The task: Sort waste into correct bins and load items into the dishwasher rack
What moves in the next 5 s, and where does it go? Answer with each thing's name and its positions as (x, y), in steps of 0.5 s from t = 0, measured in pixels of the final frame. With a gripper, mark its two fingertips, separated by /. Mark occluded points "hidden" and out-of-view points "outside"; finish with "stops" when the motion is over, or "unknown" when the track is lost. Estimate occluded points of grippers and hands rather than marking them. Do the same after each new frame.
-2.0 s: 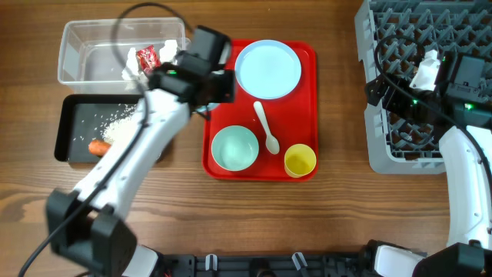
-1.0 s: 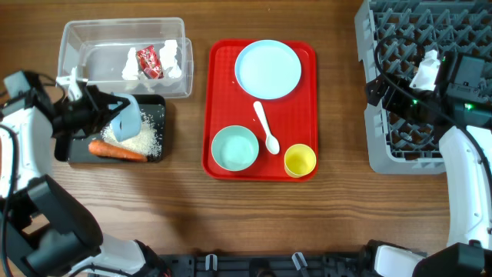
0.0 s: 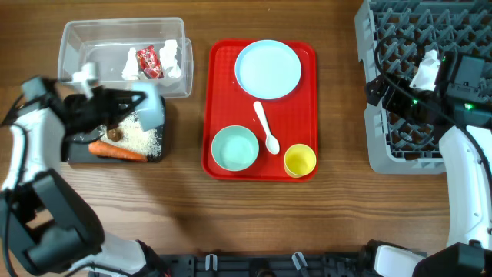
light blue bowl: (149, 105) (207, 95) (218, 90) (223, 97) (228, 103) stops
yellow cup: (300, 160) (300, 160) (300, 160) (300, 160) (300, 160) (300, 160) (300, 160) (300, 161) (299, 162) (294, 141) (282, 72)
robot's left gripper: (146, 95)/(146, 95) (233, 93)/(233, 93) (236, 98)/(236, 98) (244, 103)/(244, 103) (234, 104)/(254, 111) (255, 100)/(284, 113) (271, 135)/(294, 150) (281, 152)/(297, 164) (290, 157)/(290, 157) (279, 141)/(279, 141) (265, 72)/(265, 72)
robot's right gripper: (366, 87)/(398, 102) (366, 87)/(398, 102) (366, 87)/(398, 102) (366, 87)/(398, 102) (366, 87)/(398, 102) (366, 87)/(398, 102) (366, 87)/(398, 102) (366, 87)/(398, 102) (366, 87)/(398, 102) (364, 83)/(395, 97) (350, 52)/(370, 53)

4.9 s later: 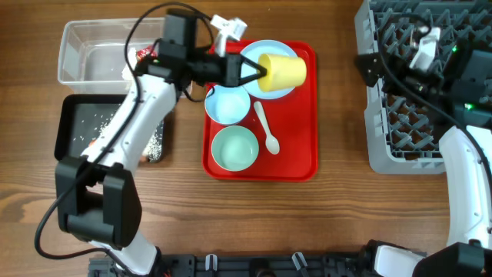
yellow cup: (281, 72) (284, 68) (284, 62) (282, 63) (281, 68) (281, 69) (318, 51) (342, 49) (363, 56) (416, 75) (448, 123)
robot's left gripper: (266, 72)/(266, 72) (268, 65)/(268, 65) (266, 59)/(266, 59) (268, 65)/(268, 65) (268, 68)/(268, 68) (269, 67)/(267, 70) (269, 66)/(267, 70) (267, 60)/(270, 62) (241, 70)/(263, 64) (221, 75)/(252, 67) (219, 75)/(251, 66)
robot's right gripper: (353, 57)/(377, 63) (322, 65)/(335, 53) (290, 78)/(299, 54) (284, 81)/(285, 53) (286, 80)/(284, 59) (287, 82)/(284, 62) (325, 64)/(326, 47) (339, 53)/(349, 50) (356, 60)/(374, 64) (422, 73)/(443, 87) (449, 119)/(470, 140)

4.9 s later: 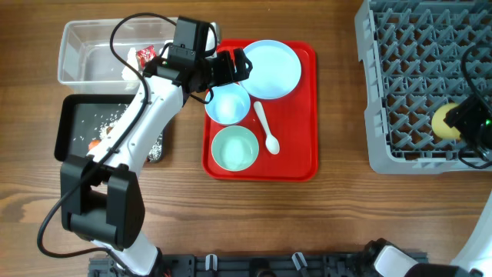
yellow cup: (450, 122) (443, 130) (435, 137) (428, 145) stops
light blue plate: (268, 69) (268, 69) (268, 69) (268, 69) (268, 69) (268, 69) (268, 69) (268, 69) (268, 70) (275, 63) (321, 28)
robot's left gripper: (219, 75)/(251, 66) (219, 75)/(251, 66) (219, 75)/(251, 67) (217, 77)/(250, 69) (215, 77)/(248, 68) (210, 75)/(243, 65) (197, 75)/(228, 56) (195, 75)/(226, 56) (195, 77)/(226, 57) stops
robot's right gripper: (450, 115)/(472, 135) (437, 130)/(458, 149) (436, 129)/(456, 148) (431, 121)/(459, 148) (420, 62)/(457, 83) (316, 21)/(346, 28) (293, 63)/(306, 66) (294, 67)/(304, 69) (297, 72)/(298, 72) (301, 70)/(302, 70) (357, 19)/(357, 19)

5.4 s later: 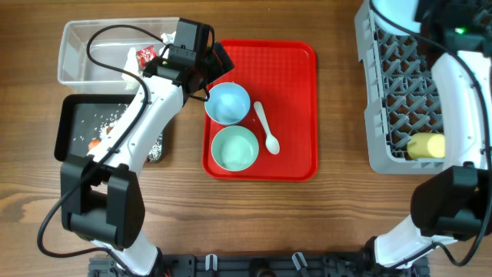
light blue bowl: (228, 103) (228, 103) (228, 103) (228, 103) (228, 103) (228, 103) (228, 103) (228, 103) (228, 103) (233, 102) (239, 100)
light blue plate: (401, 3) (440, 14) (472, 29) (482, 39) (478, 46) stops
robot's left gripper: (194, 79)/(225, 60) (194, 79)/(225, 60) (194, 79)/(225, 60) (194, 79)/(225, 60) (194, 79)/(225, 60) (194, 79)/(225, 60) (194, 79)/(225, 60) (180, 76)/(209, 54) (127, 88)/(151, 58) stops
robot's right gripper: outside outside outside outside (490, 28)/outside outside (317, 38)/(348, 36) (258, 65)/(284, 64) (246, 89)/(254, 89) (239, 98)/(249, 99) (237, 87)/(258, 89)

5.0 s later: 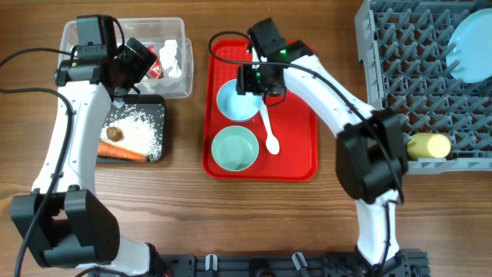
light blue bowl: (239, 100) (239, 100) (234, 101) (228, 94) (252, 68) hidden (470, 15) (458, 21) (446, 29) (435, 37) (424, 46)
robot's right gripper: (237, 87)/(258, 89) (248, 85)/(265, 86) (247, 94)/(254, 95) (248, 96)/(248, 96) (283, 62)/(284, 62) outside (485, 9)/(486, 9) (468, 15)/(468, 15) (459, 19)/(460, 19) (445, 26)/(448, 24) (421, 38)/(444, 24)

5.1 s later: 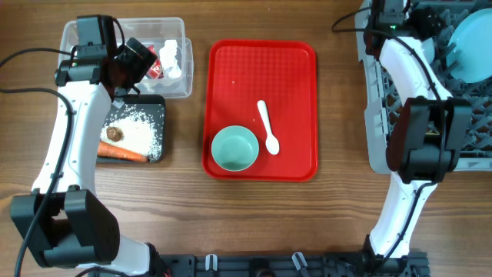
light blue bowl: (421, 48) (411, 50) hidden (408, 50) stops
mint green bowl: (234, 148) (234, 148) (234, 148) (234, 148) (234, 148) (246, 130) (259, 108) hidden hidden hidden hidden
robot's right gripper: (415, 38)/(443, 21) (384, 34)/(419, 16) (331, 37)/(369, 24) (258, 119)/(281, 109) (243, 139)/(265, 134) (254, 142)/(256, 142) (272, 117)/(273, 117) (393, 60)/(394, 60) (477, 58)/(478, 58) outside outside

